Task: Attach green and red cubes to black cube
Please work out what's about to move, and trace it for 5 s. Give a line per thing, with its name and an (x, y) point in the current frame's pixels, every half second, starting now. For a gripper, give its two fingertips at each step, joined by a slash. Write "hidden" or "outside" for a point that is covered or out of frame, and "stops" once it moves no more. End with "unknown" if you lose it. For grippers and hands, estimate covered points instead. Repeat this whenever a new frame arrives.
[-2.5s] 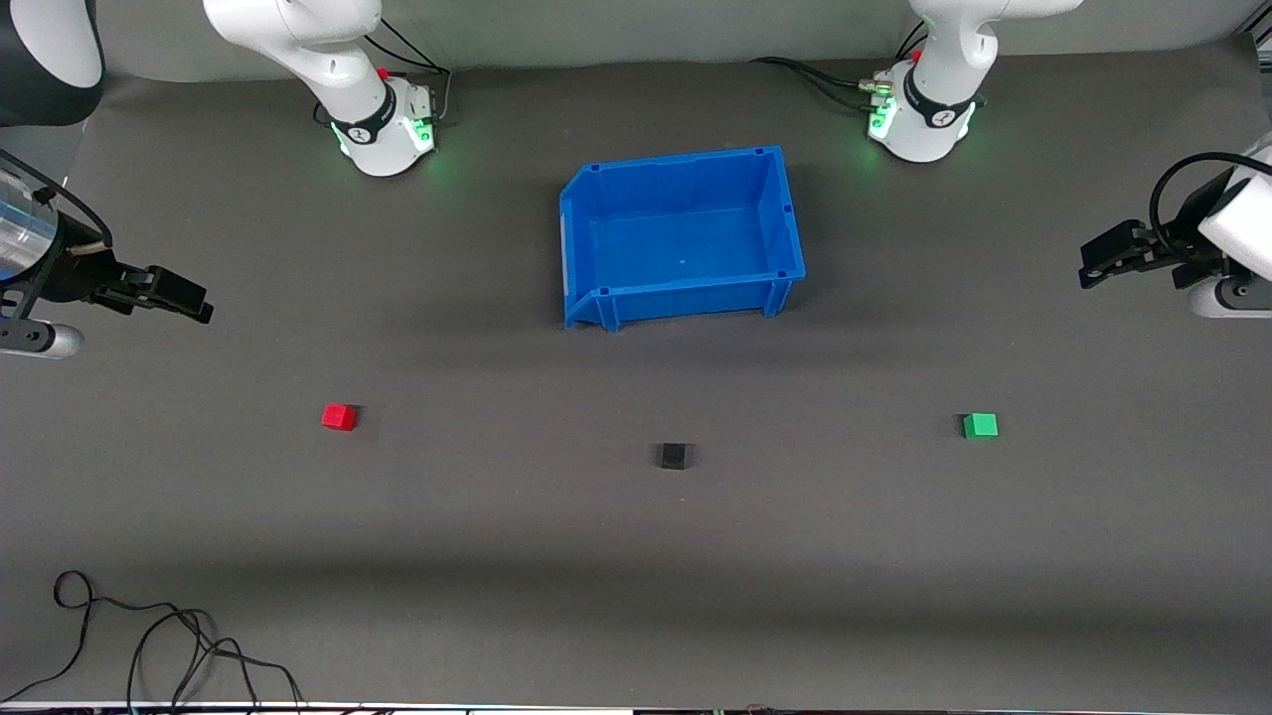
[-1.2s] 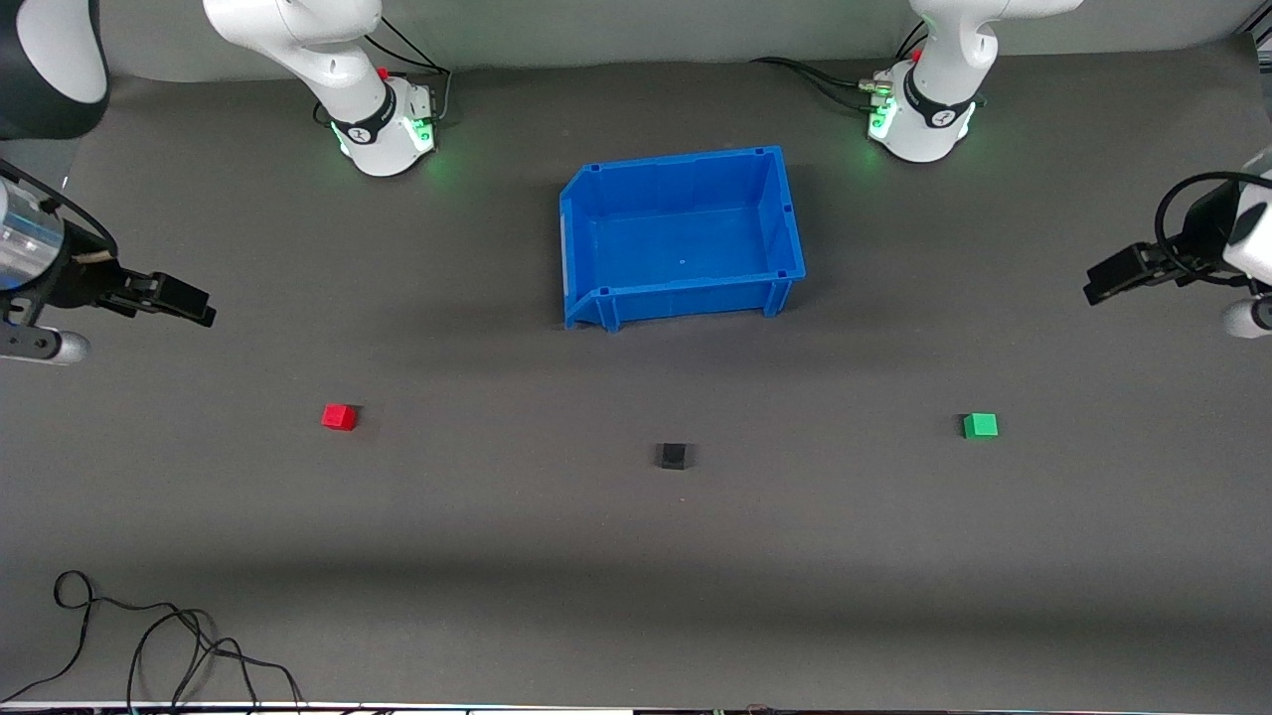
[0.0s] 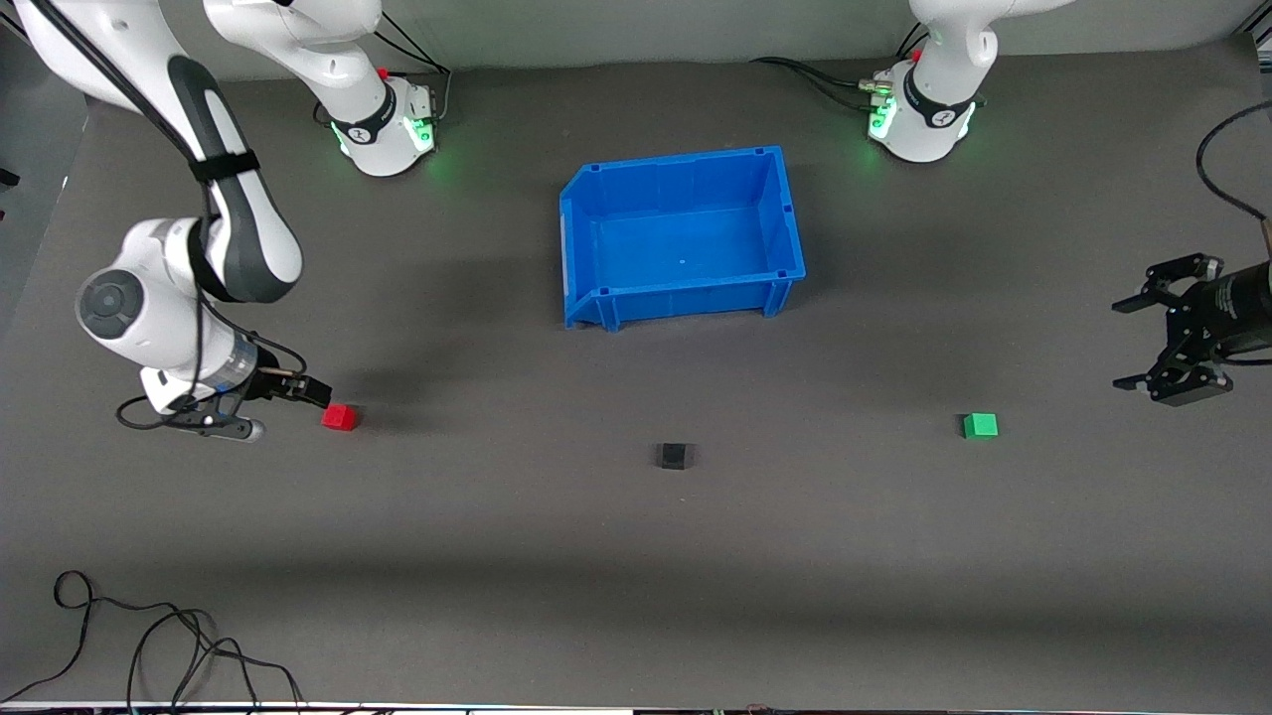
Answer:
red cube: (340, 417) (340, 417) (340, 417) (340, 417) (340, 417) (339, 419) (359, 426) (415, 432) (477, 445) (533, 444) (583, 434)
green cube: (980, 425) (980, 425) (980, 425) (980, 425) (980, 427) (981, 432) (981, 442) (977, 461) (921, 471) (837, 468) (756, 462)
robot's left gripper: (1118, 383)/(1116, 313) (1082, 419)/(1066, 356) (1035, 450)/(1020, 395) (1005, 459)/(993, 409) (996, 457)/(985, 409) (988, 445)/(983, 425) (999, 459)/(994, 439) (1002, 479)/(995, 457) (930, 486)/(924, 464) (823, 485)/(819, 463) (755, 474)/(751, 454)
robot's right gripper: (274, 396)/(325, 405) (294, 409)/(343, 418) (304, 419)/(352, 427) (315, 426)/(353, 432) (321, 427)/(349, 432) (326, 428)/(345, 432) (328, 437)/(345, 444) (395, 434)/(406, 449) (470, 444)/(477, 465) (530, 443)/(532, 466) (575, 426)/(575, 448)

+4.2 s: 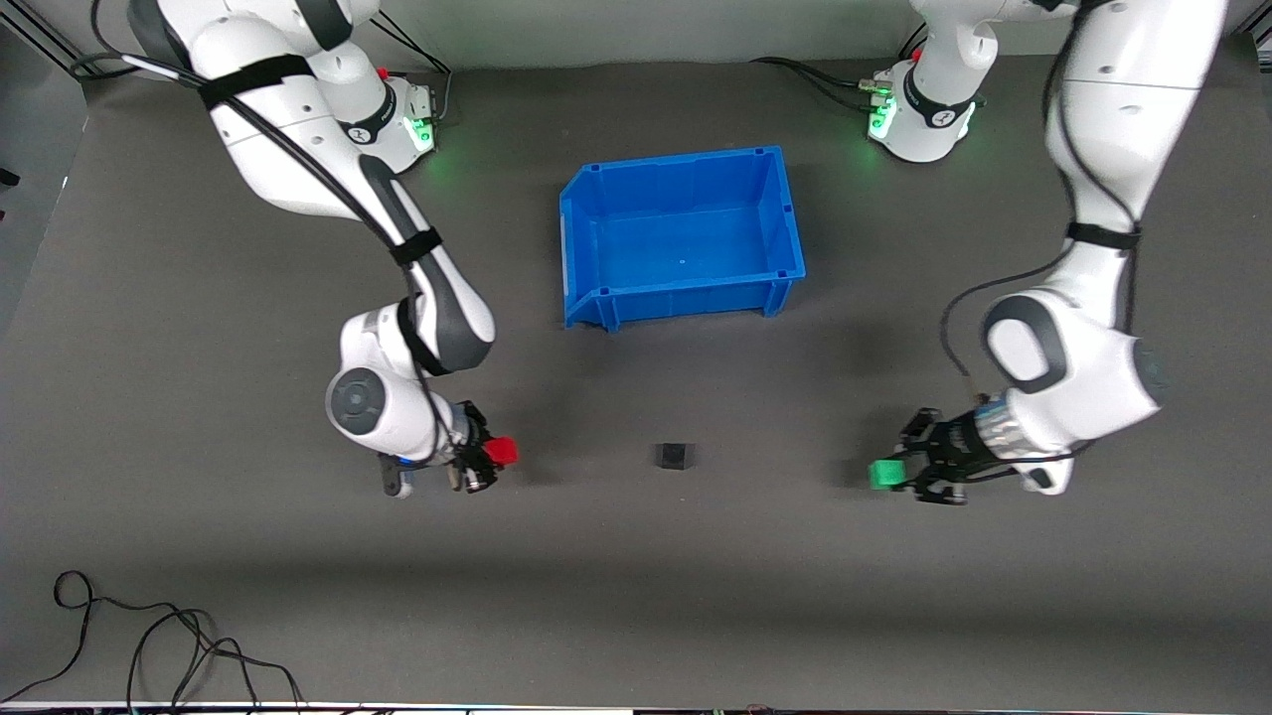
red cube: (501, 451) (551, 441) (595, 434) (616, 441) (637, 447) (647, 454) stops
green cube: (888, 473) (808, 466) (742, 461) (727, 461) (711, 461) (698, 459) (691, 457) stops
robot's left gripper: (891, 488)/(886, 466) (793, 481)/(789, 460) (741, 472)/(738, 452) (720, 474)/(715, 453) (713, 476)/(708, 456) (699, 468)/(695, 448) (696, 468)/(692, 449) (690, 467)/(686, 447) (703, 480)/(693, 438) (788, 504)/(779, 452) (933, 464)/(953, 412)
robot's right gripper: (495, 446)/(499, 468) (546, 441)/(547, 463) (586, 422)/(585, 444) (615, 432)/(611, 454) (633, 435)/(630, 456) (640, 448)/(635, 469) (638, 451)/(633, 472) (638, 445)/(632, 481) (619, 448)/(619, 502) (511, 416)/(531, 477) (315, 348)/(360, 402)

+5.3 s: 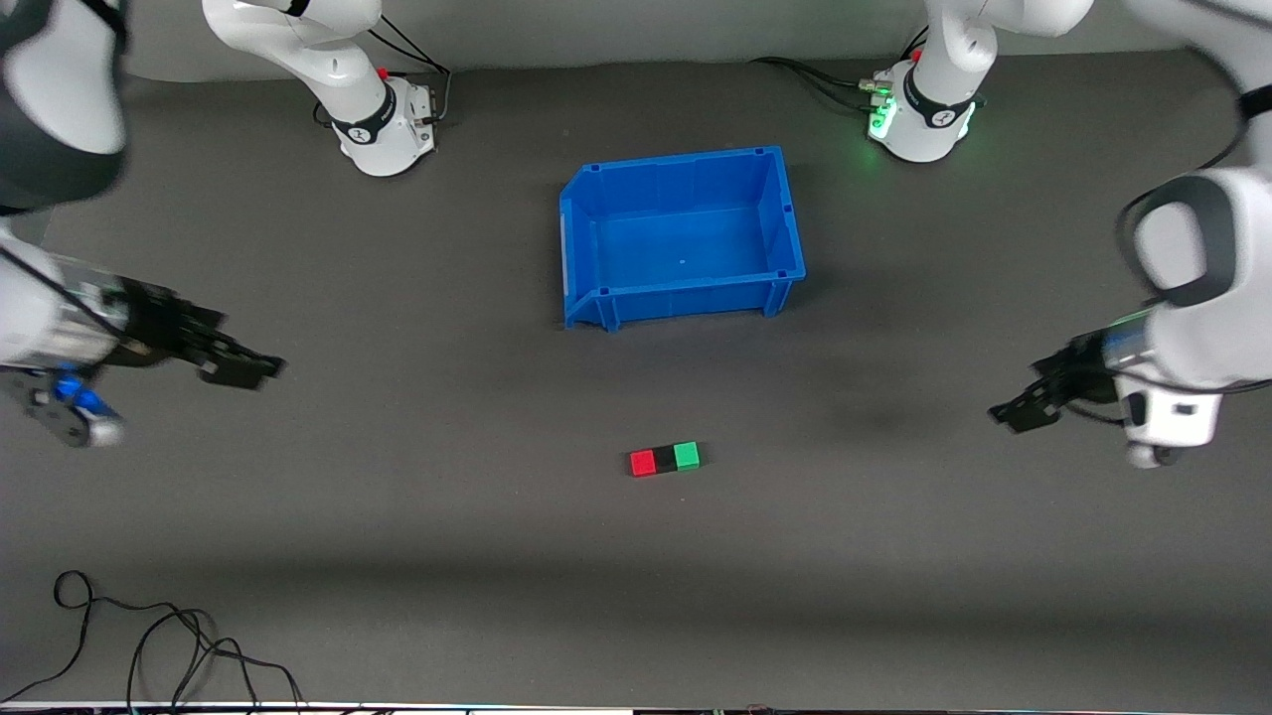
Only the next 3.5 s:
robot's left gripper: (992, 416)/(1032, 374) (1080, 362)/(1144, 342) (1110, 325)/(1189, 316) (1088, 304)/(1170, 301) (1081, 270)/(1163, 269) (1086, 262)/(1170, 260) stops
robot's right gripper: (228, 325)/(282, 368) (83, 298)/(147, 320) (91, 315)/(159, 331) (85, 314)/(155, 324) (91, 305)/(160, 314) (94, 305)/(163, 314) (102, 305)/(171, 312) (116, 305)/(186, 310)

